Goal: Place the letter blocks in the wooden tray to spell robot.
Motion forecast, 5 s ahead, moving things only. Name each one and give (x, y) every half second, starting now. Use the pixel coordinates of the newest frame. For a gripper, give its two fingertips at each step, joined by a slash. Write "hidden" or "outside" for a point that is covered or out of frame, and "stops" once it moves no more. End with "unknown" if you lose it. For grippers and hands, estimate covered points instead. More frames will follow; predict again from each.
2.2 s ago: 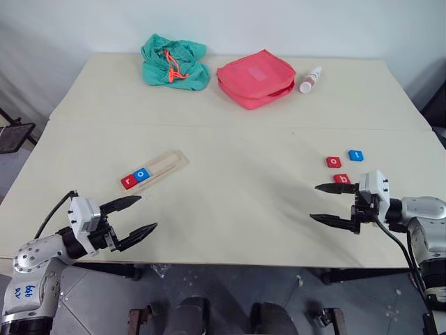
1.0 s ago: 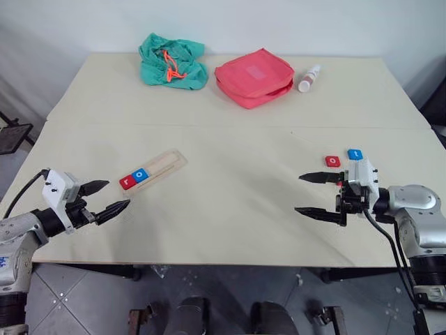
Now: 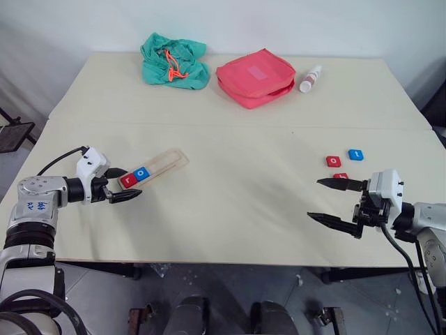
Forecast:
wooden tray: (154, 172) (182, 178) (217, 186) (244, 201) (255, 212) (257, 217) stops
red letter r block: (129, 181) (155, 185) (188, 190) (213, 200) (225, 210) (228, 213) stops
blue letter o block: (141, 174) (169, 180) (202, 187) (228, 199) (239, 210) (243, 213) stops
left gripper: (128, 172)/(142, 191) (155, 175)/(165, 197) (189, 180)/(195, 205) (215, 190)/(217, 216) (227, 199)/(227, 226) (232, 199)/(232, 228) (229, 187)/(228, 220) (212, 188)/(213, 222) (196, 190)/(198, 224) (190, 188)/(193, 223) (189, 188)/(192, 223)
right gripper: (316, 181)/(307, 213) (313, 182)/(306, 214) (310, 183)/(304, 215) (316, 188)/(312, 220) (331, 194)/(327, 224) (336, 196)/(330, 225) (346, 195)/(335, 222) (359, 196)/(339, 213) (372, 197)/(343, 205) (372, 187)/(343, 193) (368, 172)/(341, 177)

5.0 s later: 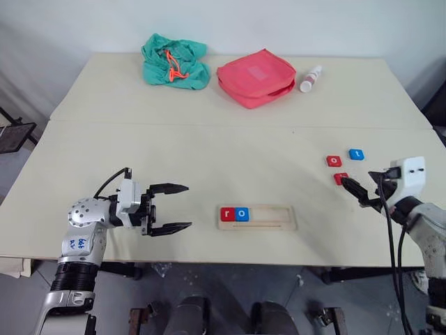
red letter b block: (342, 179) (341, 179) (338, 186) (332, 210) (328, 215) (327, 215) (328, 215) (326, 209) (301, 201) (266, 208) (258, 212)
left gripper: (189, 188)/(192, 223) (190, 193)/(194, 229) (189, 194)/(193, 230) (185, 195)/(186, 230) (185, 194)/(185, 230) (186, 196)/(186, 232) (185, 199)/(186, 236) (181, 200)/(183, 238) (183, 198)/(183, 235) (188, 198)/(188, 235) (190, 200)/(189, 236)
right gripper: (368, 172)/(341, 177) (352, 177)/(329, 181) (345, 184)/(329, 186) (340, 208)/(323, 210) (341, 212)/(314, 212) (339, 200)/(322, 217) (333, 197)/(325, 222) (324, 198)/(321, 217) (300, 193)/(297, 208) (263, 199)/(262, 215) (255, 203)/(255, 219)

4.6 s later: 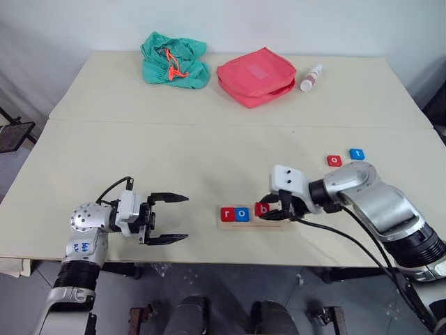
red letter b block: (262, 209) (256, 212) (256, 214) (255, 214) (255, 214) (253, 214) stops
right gripper: (259, 201)/(259, 217) (254, 204)/(254, 219) (256, 200)/(254, 230) (272, 204)/(270, 225) (267, 211)/(265, 220) (262, 213)/(261, 216) (299, 191)/(291, 200) (349, 181)/(325, 194) (362, 183)/(332, 193) (353, 172)/(325, 178) (344, 160)/(318, 163)

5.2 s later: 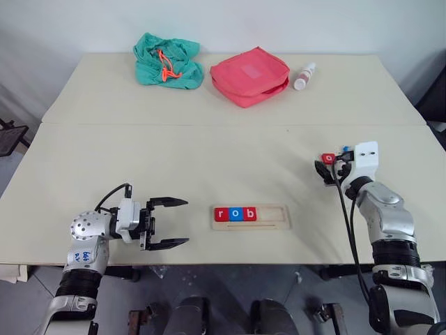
red letter o block: (328, 159) (325, 159) (330, 175) (329, 202) (322, 212) (319, 213) (320, 213) (320, 213) (303, 210) (269, 211) (262, 212)
left gripper: (188, 202)/(189, 239) (188, 201)/(189, 238) (186, 202)/(187, 239) (188, 197)/(188, 233) (187, 197)/(188, 232) (188, 197)/(188, 233) (185, 205)/(185, 242) (183, 209)/(184, 247) (184, 207)/(185, 244) (186, 203)/(188, 240) (186, 205)/(188, 241)
right gripper: (339, 158)/(314, 161) (334, 157)/(315, 158) (339, 173)/(321, 173) (338, 200)/(320, 199) (340, 203)/(310, 204) (332, 186)/(314, 209) (323, 192)/(317, 222) (319, 203)/(318, 222) (302, 202)/(301, 218) (268, 202)/(268, 218) (261, 204)/(261, 220)

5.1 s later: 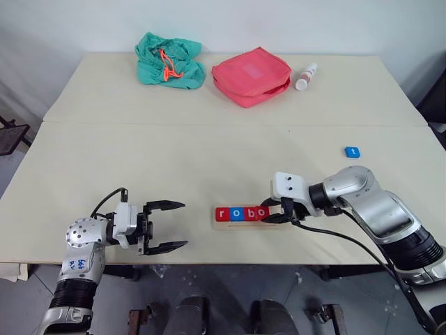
blue letter t block: (353, 152) (353, 152) (353, 152) (353, 152) (351, 151) (350, 151) (346, 150) (342, 149) (337, 157) (329, 190) (321, 210)
left gripper: (185, 205)/(188, 241) (185, 204)/(188, 241) (186, 201)/(188, 237) (186, 198)/(189, 234) (190, 195)/(192, 230) (189, 201)/(190, 237) stops
right gripper: (261, 204)/(261, 221) (262, 203)/(262, 219) (286, 188)/(280, 211) (325, 169)/(307, 190) (362, 160)/(336, 165) (362, 150)/(339, 153) (356, 151)/(334, 153) (351, 149)/(333, 151) (346, 157)/(330, 159) (338, 190)/(321, 192) (335, 209)/(313, 211)

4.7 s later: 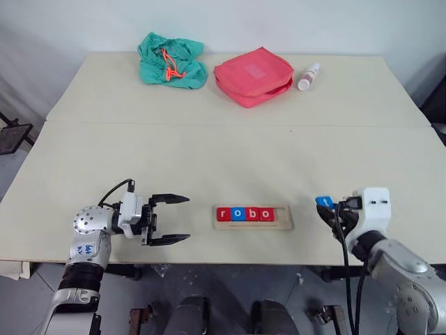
blue letter t block: (325, 202) (319, 215) (319, 215) (320, 215) (322, 215) (300, 209) (287, 209) (280, 212) stops
right gripper: (334, 203)/(316, 204) (337, 213)/(311, 216) (338, 208)/(315, 224) (326, 201)/(313, 225) (318, 204)/(312, 221) (294, 201)/(291, 217) (280, 201)/(279, 218) (273, 203)/(274, 219) (276, 200)/(276, 225) (279, 198)/(279, 221) (279, 211)/(278, 214)

